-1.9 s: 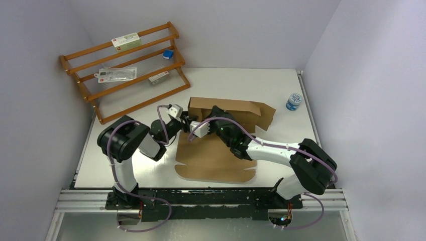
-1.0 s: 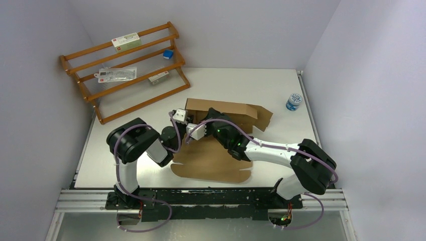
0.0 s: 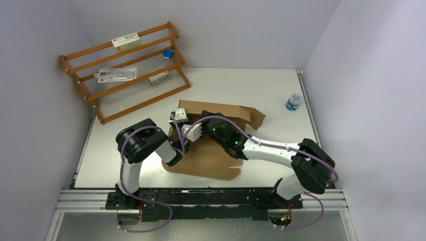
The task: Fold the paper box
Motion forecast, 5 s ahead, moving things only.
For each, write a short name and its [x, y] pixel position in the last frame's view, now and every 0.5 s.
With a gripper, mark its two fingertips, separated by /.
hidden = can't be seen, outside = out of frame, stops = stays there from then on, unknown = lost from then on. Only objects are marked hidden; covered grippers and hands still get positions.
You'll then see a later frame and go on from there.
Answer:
robot's left gripper: [179, 112]/[184, 111] [179, 114]/[181, 113] [181, 113]/[181, 113] [181, 115]/[181, 115] [175, 114]/[185, 116] [163, 118]/[178, 120] [160, 99]/[176, 97] [170, 99]/[185, 99] [176, 101]/[189, 101] stops
robot's right gripper: [202, 112]/[202, 112] [201, 112]/[201, 111] [207, 111]/[212, 101] [205, 113]/[214, 100] [205, 112]/[217, 98] [215, 108]/[231, 97] [223, 105]/[240, 102] [228, 103]/[242, 105] [227, 108]/[241, 110] [230, 108]/[237, 111] [228, 108]/[234, 110]

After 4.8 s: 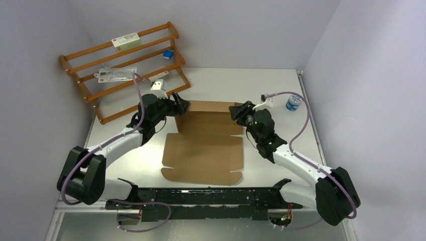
robot's right gripper: [230, 107]/[236, 109] [226, 107]/[231, 109] [227, 106]/[235, 108] [235, 119]/[244, 122] [237, 126]/[245, 129] [235, 126]/[241, 128] [236, 126]/[243, 129] [234, 129]/[238, 130] [227, 127]/[230, 127] [220, 128]/[226, 127] [221, 120]/[231, 117]

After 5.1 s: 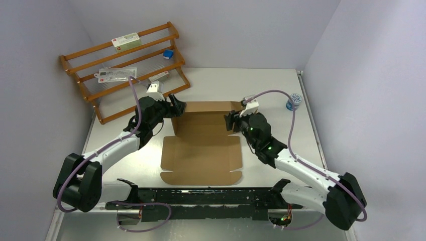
brown cardboard box: [204, 142] [205, 142] [205, 142] [204, 142] [200, 142] [197, 143] [195, 145] [192, 146] [189, 129] [186, 119] [186, 120]
robot's left gripper: [172, 103]/[185, 103] [171, 103]/[185, 103] [171, 103]/[185, 103] [171, 103]/[185, 103] [169, 103]/[183, 102] [166, 103]/[180, 103] [167, 101]/[181, 103] [164, 101]/[178, 102] [156, 101]/[172, 100] [166, 105]/[181, 108] [197, 129]/[210, 139]
robot's right gripper: [225, 114]/[237, 111] [240, 98]/[257, 95] [235, 108]/[250, 101] [234, 106]/[242, 103] [233, 107]/[237, 105] [231, 112]/[237, 109] [227, 114]/[233, 111] [227, 115]/[230, 113] [226, 116]/[228, 115] stops

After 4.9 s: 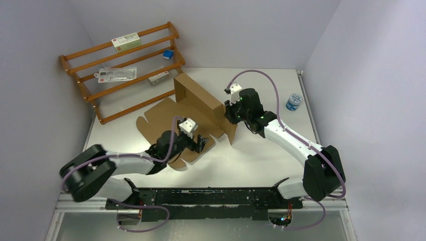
brown cardboard box: [186, 120] [186, 120] [185, 119] [183, 118] [180, 117] [179, 116] [179, 116] [178, 118] [178, 119] [177, 121] [177, 122]
robot's left gripper: [196, 128]/[208, 138] [209, 127]/[222, 137] [209, 128]/[221, 138] [207, 127]/[217, 133] [205, 125]/[212, 128] [199, 123]/[207, 125] [198, 128]/[205, 130] [203, 129]/[208, 129] [206, 131]/[211, 131] [202, 128]/[209, 128] [201, 127]/[208, 126]
robot's right gripper: [225, 115]/[227, 114] [223, 115]/[225, 114] [223, 116]/[225, 114] [222, 116]/[224, 115] [222, 116]/[224, 115] [222, 115]/[224, 114] [221, 115]/[223, 114] [217, 116]/[219, 115] [216, 108]/[221, 107] [214, 108]/[220, 106] [212, 104]/[216, 103]

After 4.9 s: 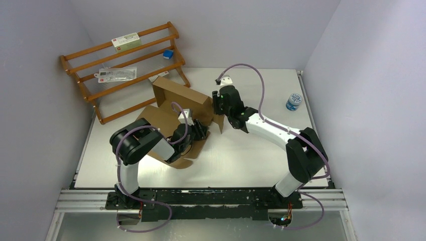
brown cardboard box: [177, 122] [175, 125] [173, 127] [170, 125] [169, 124] [169, 131] [169, 135] [169, 137] [170, 136] [172, 131] [174, 129]
robot's left gripper: [201, 127]/[208, 127] [200, 126]/[208, 126] [196, 125]/[203, 124] [194, 127]/[199, 125] [192, 127]/[196, 125] [194, 128]/[197, 127] [199, 131]/[202, 130] stops
robot's right gripper: [213, 104]/[217, 103] [205, 103]/[213, 101] [204, 103]/[208, 102] [203, 108]/[205, 107] [200, 110]/[203, 110] [197, 107]/[201, 108] [197, 108]/[205, 108] [198, 114]/[204, 114] [201, 108]/[208, 108] [214, 121]/[222, 119] [217, 116]/[221, 115]

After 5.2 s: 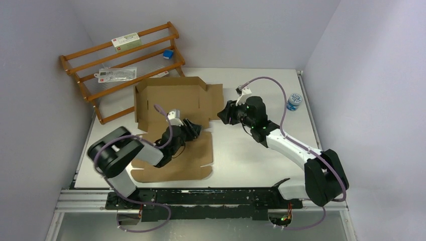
brown cardboard box: [174, 128] [175, 129] [176, 130] [192, 136] [199, 140] [200, 141] [202, 143] [202, 144] [202, 144] [204, 141] [207, 136]
robot's left gripper: [194, 127]/[201, 125] [167, 115]/[179, 111] [144, 107]/[157, 101] [135, 109]/[149, 102] [153, 105]/[162, 102] [157, 104]/[165, 103] [164, 106]/[164, 106] [165, 103]/[165, 103] [167, 103]/[167, 103] [169, 102]/[169, 102] [172, 102]/[172, 103]
robot's right gripper: [218, 114]/[224, 112] [204, 124]/[212, 124] [206, 125]/[207, 125] [221, 127]/[221, 127] [229, 132]/[232, 132] [220, 105]/[229, 104] [206, 88]/[217, 83] [208, 90]/[216, 81] [207, 93]/[212, 83] [210, 91]/[210, 91] [214, 88]/[214, 88]

